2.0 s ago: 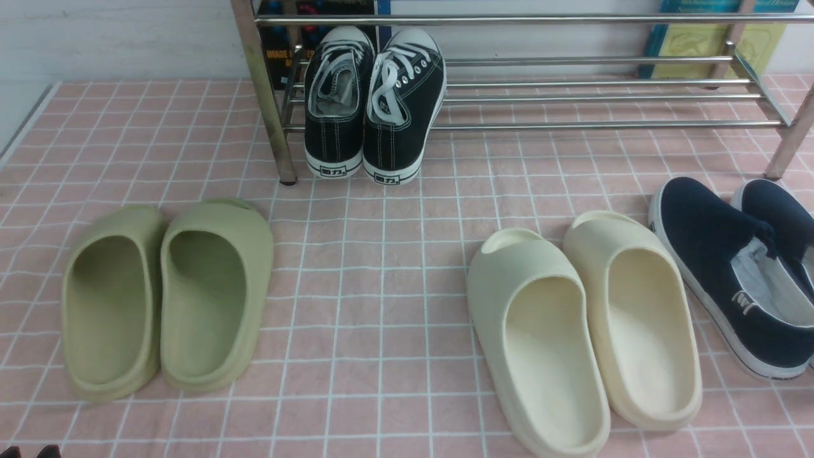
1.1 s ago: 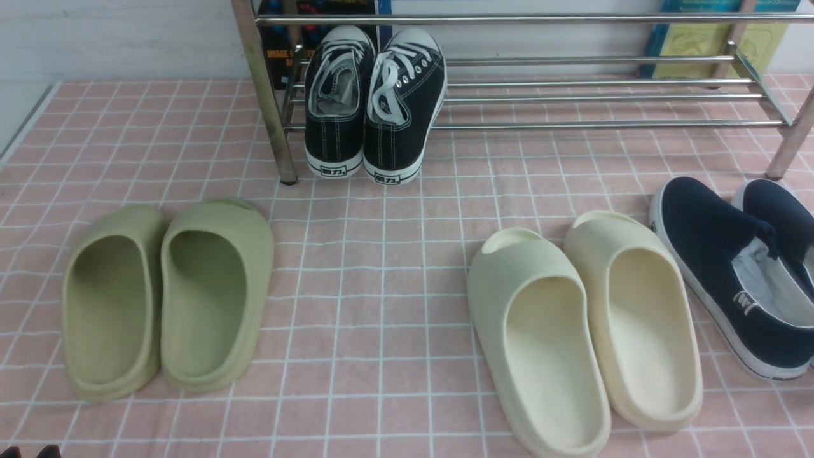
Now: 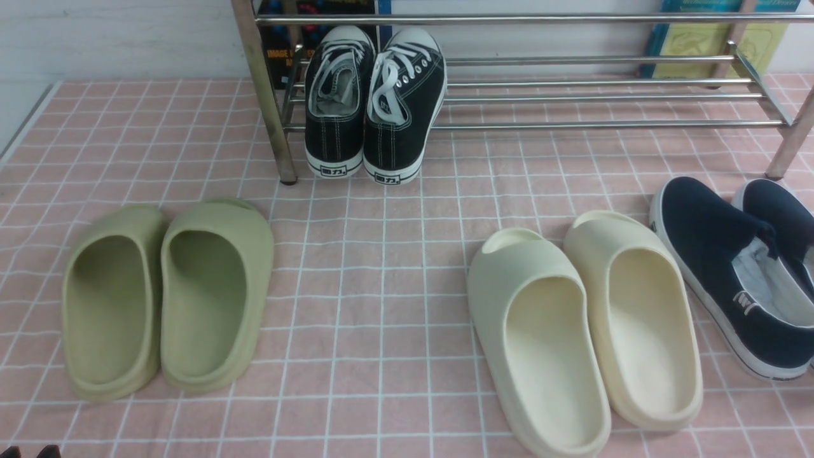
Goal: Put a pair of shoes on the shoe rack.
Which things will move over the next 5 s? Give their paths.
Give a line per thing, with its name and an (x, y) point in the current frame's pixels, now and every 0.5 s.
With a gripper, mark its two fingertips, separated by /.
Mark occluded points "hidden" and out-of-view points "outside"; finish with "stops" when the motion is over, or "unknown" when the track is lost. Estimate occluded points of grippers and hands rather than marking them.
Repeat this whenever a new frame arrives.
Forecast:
navy canvas shoe: (738, 276) (738, 276) (738, 276) (738, 276) (744, 189) (710, 126) (656, 95) (634, 91) stops
robot's right gripper: outside outside outside (725, 309)/(766, 300) (742, 240)/(746, 240) (696, 165)/(700, 164) (629, 103)/(632, 103) (611, 98)/(631, 96) (663, 61)/(708, 54) (801, 279)/outside (803, 310)/(810, 309)

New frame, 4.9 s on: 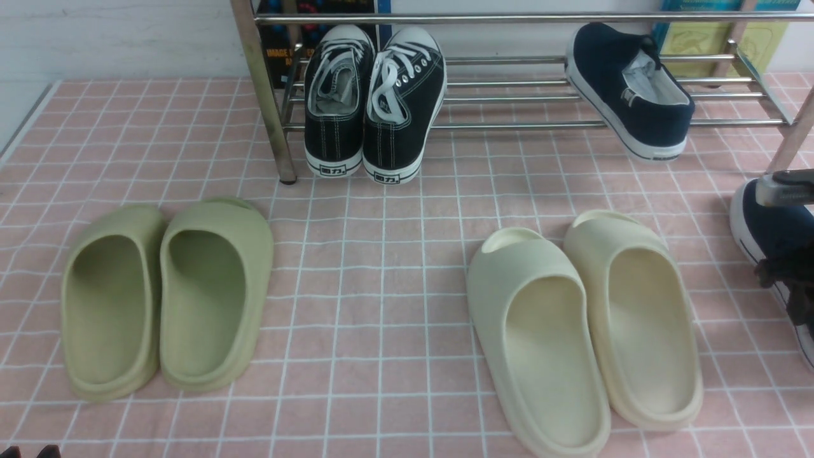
navy canvas shoe: (799, 271) (769, 206) (749, 140) (717, 105) (702, 98) (696, 93) (696, 93) (692, 86) (687, 78) (687, 83) (688, 87)
robot's right gripper: (795, 311)/outside (771, 233)/(774, 233) (738, 158)/(740, 157) (702, 117)/(705, 116) (681, 112)/(707, 106) (724, 83)/(756, 75) (743, 227)/(744, 226) (715, 169)/(716, 169) (713, 132)/(715, 132) (717, 110)/(744, 107) outside

